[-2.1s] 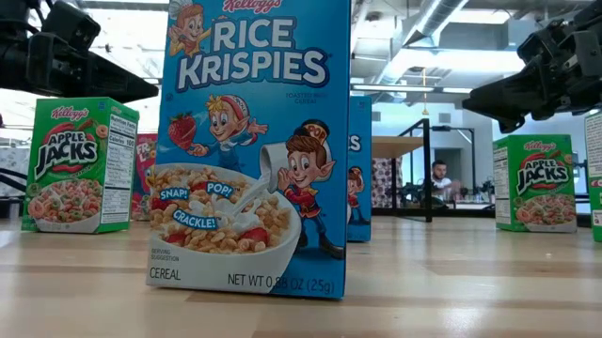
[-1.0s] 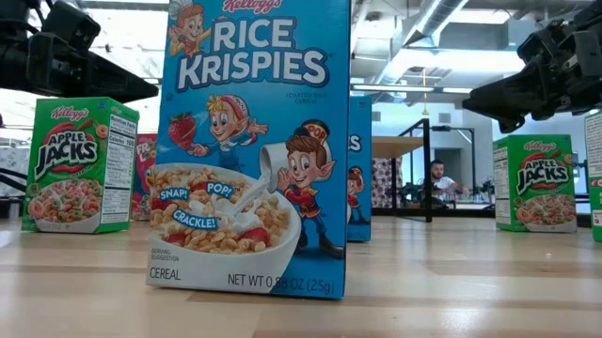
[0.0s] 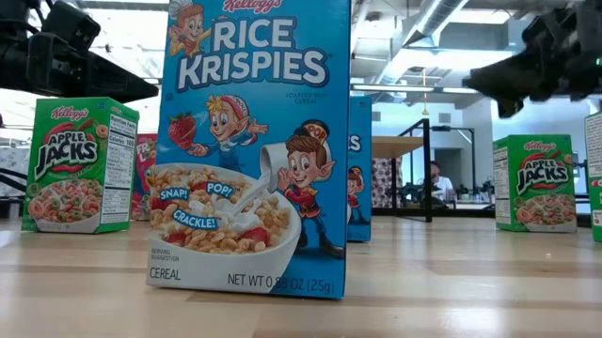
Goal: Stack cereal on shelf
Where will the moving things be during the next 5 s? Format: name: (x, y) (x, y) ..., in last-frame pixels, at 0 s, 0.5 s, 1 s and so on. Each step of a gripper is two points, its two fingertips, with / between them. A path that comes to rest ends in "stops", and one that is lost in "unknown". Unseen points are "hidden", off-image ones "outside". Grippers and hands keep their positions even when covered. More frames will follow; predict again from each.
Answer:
robot's right gripper: (467, 71)/(459, 83) (480, 8)/(468, 27) outside outside/(476, 11) (515, 52)/(503, 67) (513, 83)/(500, 93) (527, 97)/(511, 108) (537, 97)/(520, 109) (558, 90)/(536, 107) stops

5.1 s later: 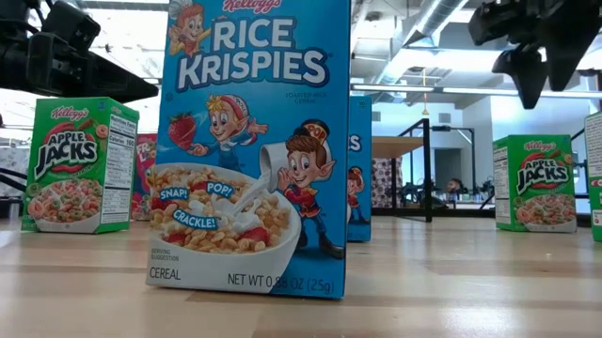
green Apple Jacks cereal box: (535, 183) (535, 183) (535, 183) (535, 183) (535, 183) (535, 183) (535, 183) (546, 180) (553, 172) (524, 132) (470, 90)
robot's right gripper: (555, 93)/(528, 110) (555, 116)/(526, 127) (532, 122)/(510, 131) (532, 121)/(510, 131) (534, 130)/(510, 139) (534, 137)/(509, 145) (541, 157)/(515, 161) (543, 157)/(532, 159) (562, 151)/(553, 153) (526, 110)/(519, 114) (471, 59)/(468, 66)

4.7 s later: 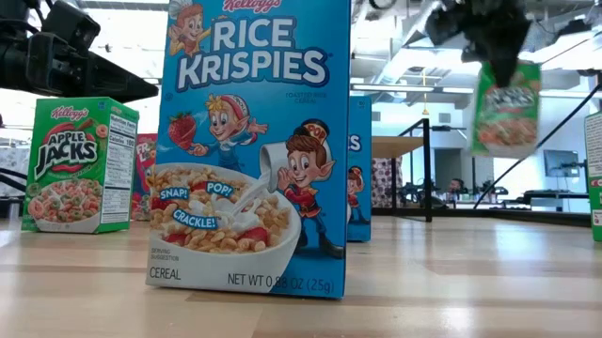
green Apple Jacks cereal box: (503, 109) (448, 78) (394, 47) (363, 28) (353, 13) (356, 52) (366, 91) (382, 105) (386, 105) stops
robot's right gripper: (503, 88)/(499, 93) (452, 47)/(451, 53) (399, 29)/(402, 35) (369, 17)/(372, 21) (369, 3)/(373, 2) (366, 44)/(369, 42) (371, 81)/(371, 80) (384, 96)/(381, 94) (389, 95)/(385, 93) stops

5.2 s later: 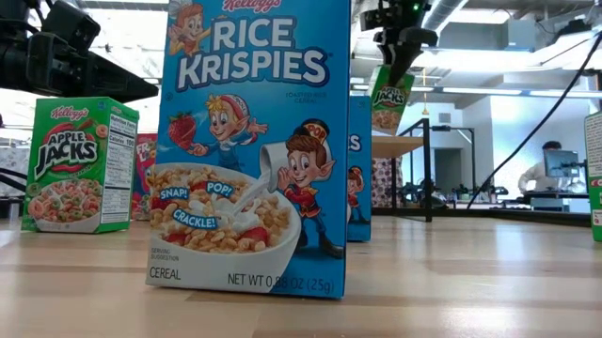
robot's right gripper: (391, 86)/(385, 84) (389, 88)/(383, 86) (391, 94)/(384, 92) (393, 95)/(386, 92) (391, 94)/(385, 92) (390, 95)/(385, 94) (393, 98)/(387, 98) (390, 88)/(385, 87) (386, 73)/(383, 71) (396, 54)/(393, 61) (393, 47)/(391, 58)

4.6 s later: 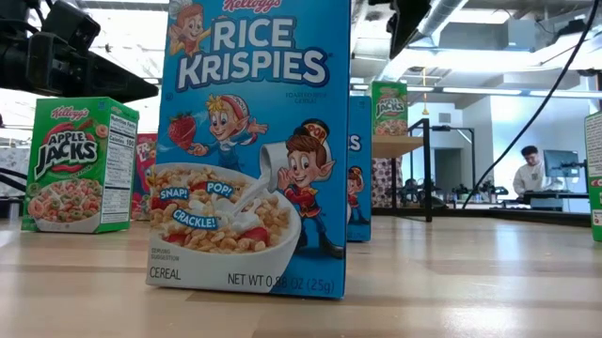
robot's right gripper: (395, 51)/(391, 60) (393, 50)/(393, 62) (400, 90)/(401, 100) (415, 82)/(415, 92) (424, 51)/(422, 61) (425, 48)/(426, 57) (409, 89)/(414, 95) (391, 110)/(399, 115) (385, 113)/(394, 118) stops

